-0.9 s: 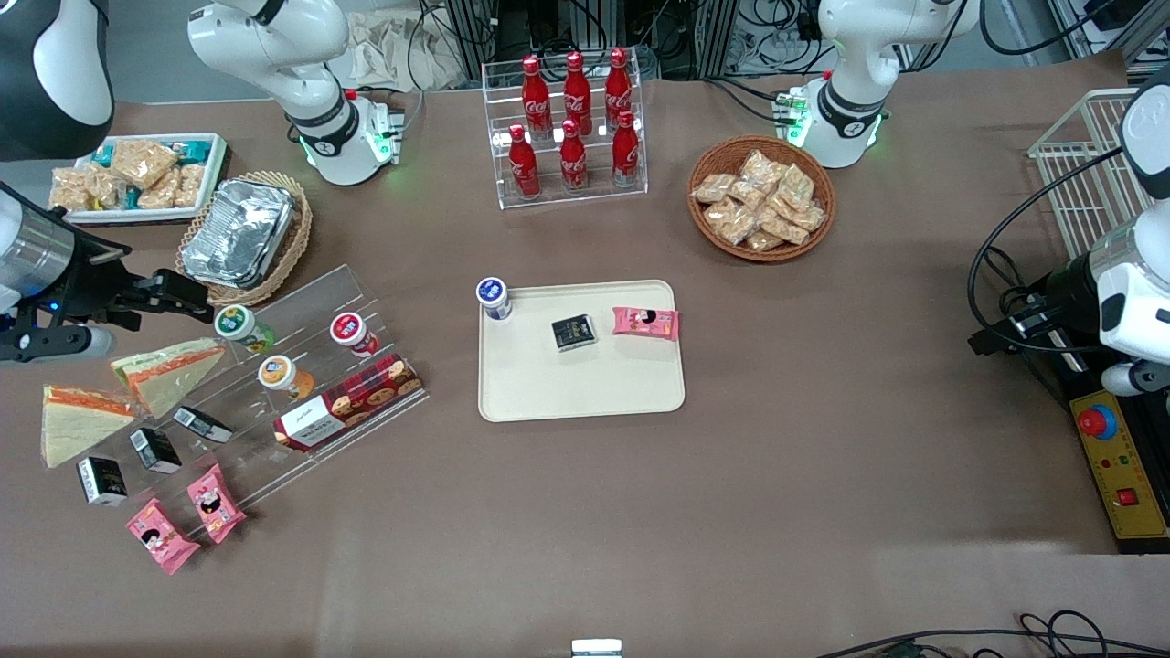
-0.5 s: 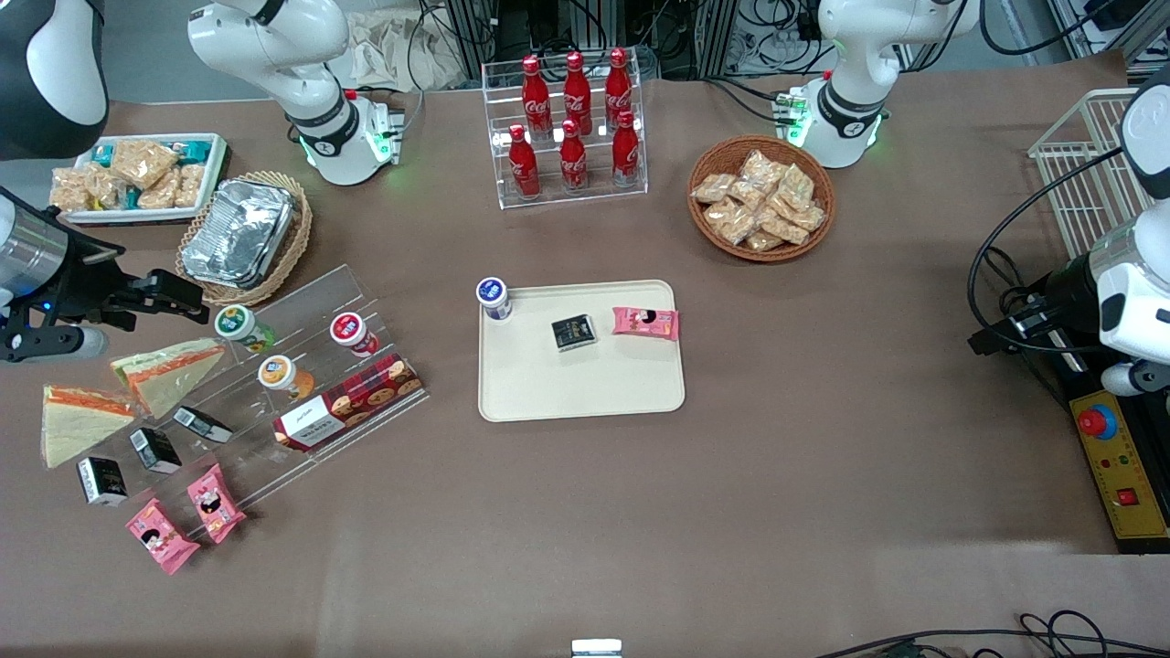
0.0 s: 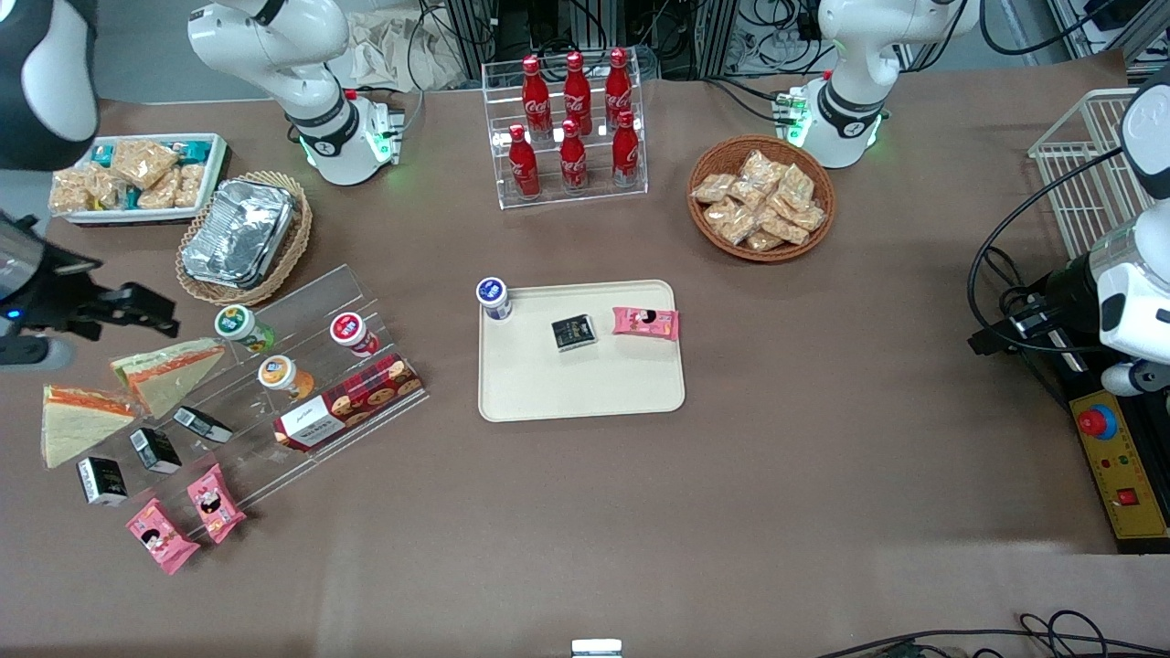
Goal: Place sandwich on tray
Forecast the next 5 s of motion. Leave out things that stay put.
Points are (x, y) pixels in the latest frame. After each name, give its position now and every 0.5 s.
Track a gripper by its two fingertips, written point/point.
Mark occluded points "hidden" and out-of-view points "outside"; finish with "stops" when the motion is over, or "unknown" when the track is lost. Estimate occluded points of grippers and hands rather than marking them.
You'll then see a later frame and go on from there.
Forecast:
wrapped triangular sandwich: (80, 422) (80, 422) (80, 422) (80, 422) (80, 422) (80, 422) (80, 422) (80, 419) (78, 410) (55, 387) (47, 359)
gripper: (104, 334)/(175, 332) (21, 357)/(86, 370) (1, 341)/(42, 379) (3, 345)/(22, 392) (5, 371)/(12, 421) (24, 385)/(23, 436) (51, 385)/(53, 434) (75, 388)/(77, 434) (85, 400)/(87, 422) (58, 374)/(60, 386) (31, 340)/(34, 352)

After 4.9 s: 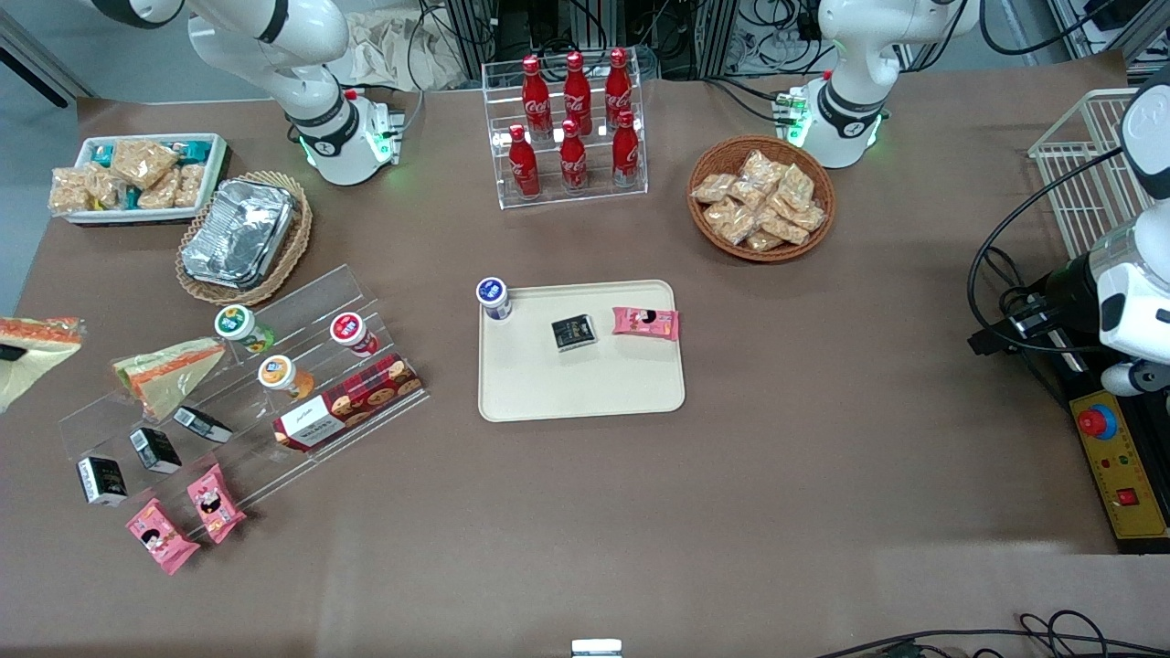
wrapped triangular sandwich: (26, 356) (150, 370) (306, 391) (461, 411) (528, 394) (555, 388) (565, 387) stops
gripper: (22, 342)/(24, 354) (153, 356)/(156, 369) (333, 387)/(334, 402) (467, 405)/(467, 418) (539, 381)/(539, 393) (565, 376)/(565, 386) (575, 382)/(574, 392) (581, 370)/(580, 402) (578, 345)/(578, 392) (554, 329)/(564, 379) (484, 330)/(516, 375)

